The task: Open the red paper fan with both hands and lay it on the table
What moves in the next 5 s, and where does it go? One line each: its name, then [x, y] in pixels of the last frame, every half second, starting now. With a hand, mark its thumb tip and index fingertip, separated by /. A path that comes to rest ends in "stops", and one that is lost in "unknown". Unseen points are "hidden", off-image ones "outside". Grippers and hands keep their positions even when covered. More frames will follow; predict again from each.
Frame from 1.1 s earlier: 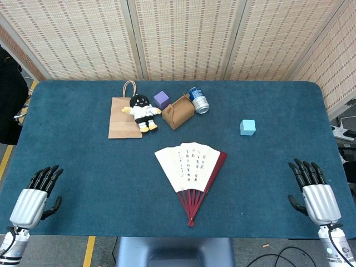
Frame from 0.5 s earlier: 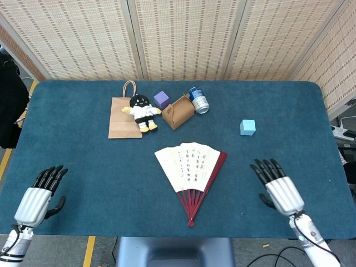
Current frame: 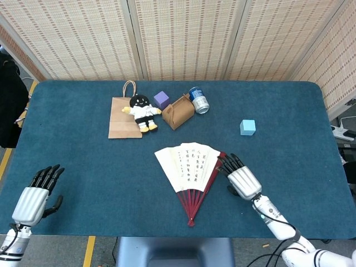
white paper fan with red ribs: [191, 174] [191, 174] [190, 174] [186, 170] [182, 162] [168, 149] [144, 148] [135, 147] [129, 147] [125, 148] [137, 143]
left robot hand: [61, 196]/[63, 169] [59, 196]/[61, 168] [59, 195]/[62, 167] [61, 195]/[64, 170] [78, 197]/[81, 173] [108, 188]/[106, 159] [115, 185]/[112, 148] [120, 170]/[111, 145] [119, 165]/[109, 143] [113, 162]/[113, 147] [99, 158]/[100, 147]
right robot hand: [229, 187]/[217, 168] [212, 184]/[206, 171] [209, 184]/[201, 171] [204, 175]/[199, 167] [196, 161]/[191, 152] [180, 141]/[175, 133] [156, 137]/[152, 130] [148, 135]/[143, 128] [143, 136]/[139, 128] [141, 138]/[137, 131] [155, 137]/[151, 129]

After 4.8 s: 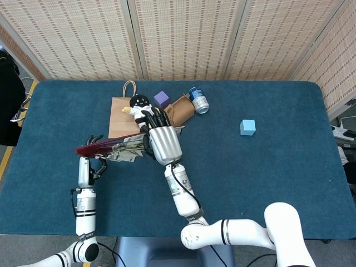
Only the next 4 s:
white paper fan with red ribs: [129, 145] [149, 140] [149, 149] [148, 162] [145, 176] [133, 177] [128, 179] stops
left robot hand: [102, 158]/[104, 146] [95, 157]/[95, 148] [98, 161]/[102, 147] [97, 175]/[95, 149] [94, 188]/[92, 157] [80, 191]/[78, 159] [68, 191]/[69, 164] [59, 186]/[61, 162] [56, 178]/[56, 152]
right robot hand: [146, 137]/[142, 129] [168, 137]/[164, 130] [185, 150]/[181, 143] [203, 172]/[196, 164] [223, 188]/[212, 168] [245, 195]/[235, 167] [264, 200]/[258, 169] [280, 202]/[278, 170] [289, 200]/[289, 168]

